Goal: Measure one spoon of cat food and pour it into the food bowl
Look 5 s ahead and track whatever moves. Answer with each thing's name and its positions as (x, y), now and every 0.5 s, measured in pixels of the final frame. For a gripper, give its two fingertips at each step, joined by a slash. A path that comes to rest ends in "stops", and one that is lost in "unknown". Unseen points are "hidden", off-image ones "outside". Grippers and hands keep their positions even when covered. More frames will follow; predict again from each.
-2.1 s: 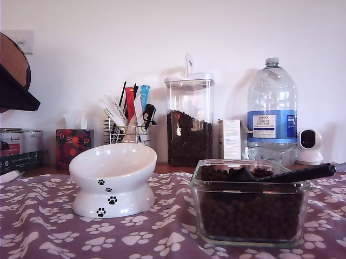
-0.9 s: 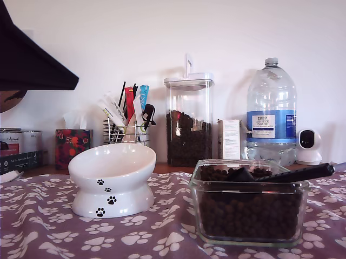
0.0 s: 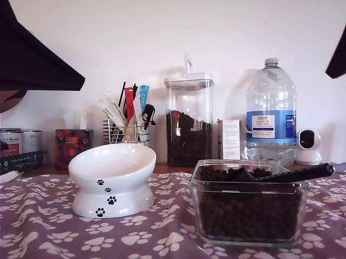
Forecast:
black measuring spoon: (275, 179) (275, 179) (275, 179) (275, 179) (275, 179) (269, 177) (264, 175) (264, 160) (265, 145) (270, 144) (276, 147)
right gripper: (331, 77)/(327, 73) (310, 74)/(305, 69) (303, 115)/(298, 109) (284, 165)/(279, 159) (298, 180)/(292, 173) (298, 177)/(292, 170) (298, 174)/(293, 168) (301, 151)/(295, 144) (302, 129)/(297, 121) (305, 123)/(299, 116) (309, 122)/(302, 117)

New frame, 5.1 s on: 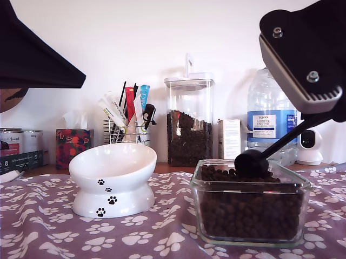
black measuring spoon: (277, 147) (271, 159) (268, 167) (267, 173) (271, 177) (274, 179) (274, 180) (273, 180) (271, 178) (273, 178) (274, 180)
right gripper: (309, 122)/(302, 117) (304, 139)/(297, 132) (304, 148)/(297, 140) (307, 158)/(299, 149) (311, 168)/(303, 162) (307, 176)/(299, 171) (308, 177)/(298, 172) (311, 176)/(297, 172) (309, 173)/(295, 168) (312, 174)/(297, 169) (313, 176)/(299, 171)

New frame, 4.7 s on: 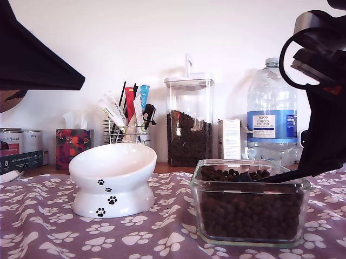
right gripper: (313, 175)/(298, 170) (314, 176)/(299, 171) (304, 161)/(288, 155) (294, 146)/(277, 139) (298, 102)/(287, 96) (327, 25)/(322, 21) (335, 48)/(330, 43) (311, 100)/(306, 95) (295, 145)/(289, 139) (289, 158)/(283, 151) (297, 172)/(291, 165)

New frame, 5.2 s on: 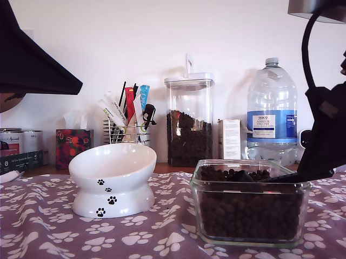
black measuring spoon: (275, 181) (275, 181) (275, 181) (272, 180) (270, 179) (269, 178) (270, 175) (270, 168) (264, 158) (252, 127) (217, 92)
left gripper: (81, 89)/(78, 91) (80, 89)/(78, 91) (80, 89)/(78, 91) (80, 89)/(78, 91) (80, 89)/(78, 91) (80, 90)/(78, 92) (82, 93)/(80, 95) (90, 103)/(88, 106) (95, 101)/(92, 103) (92, 105)/(90, 107) (68, 93)/(66, 96)
right gripper: (304, 180)/(297, 173) (310, 182)/(303, 174) (310, 189)/(303, 179) (314, 185)/(307, 175) (312, 184)/(305, 174) (311, 181)/(305, 172) (312, 177)/(308, 167) (311, 166)/(306, 157) (307, 150)/(301, 141) (297, 115)/(288, 110) (261, 83)/(252, 75)

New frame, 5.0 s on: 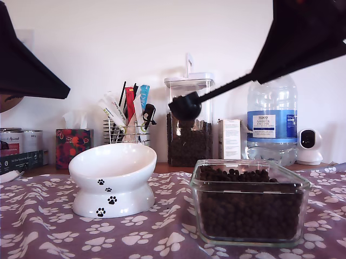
black measuring spoon: (217, 92) (178, 107) (153, 117) (150, 119) (148, 117) (145, 114) (144, 114) (161, 112) (224, 76) (253, 82) (265, 134)
left gripper: (68, 93)/(66, 96) (38, 110)/(36, 111) (38, 118)/(36, 120) (39, 122)/(36, 124) (43, 120)/(40, 122) (47, 118)/(44, 121) (49, 116)/(46, 119) (50, 112)/(47, 115) (59, 94)/(57, 97) stops
right gripper: (261, 83)/(252, 75) (215, 94)/(206, 89) (184, 104)/(177, 99) (180, 105)/(175, 99) (175, 98)/(170, 92) (171, 91)/(166, 86) (169, 88)/(163, 83) (189, 92)/(183, 88) (256, 56)/(247, 52) (290, 69)/(282, 63) (307, 127)/(299, 117)

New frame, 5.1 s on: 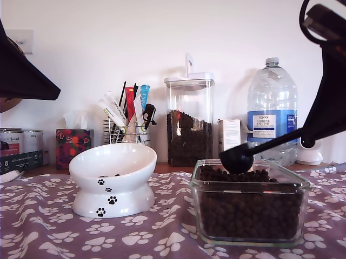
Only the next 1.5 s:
black measuring spoon: (267, 146) (250, 176) stops
left gripper: (58, 94)/(56, 97) (59, 93)/(57, 96) (67, 65)/(65, 67) (18, 72)/(17, 73)
right gripper: (309, 140)/(302, 129) (314, 151)/(290, 141) (304, 65)/(299, 62) outside

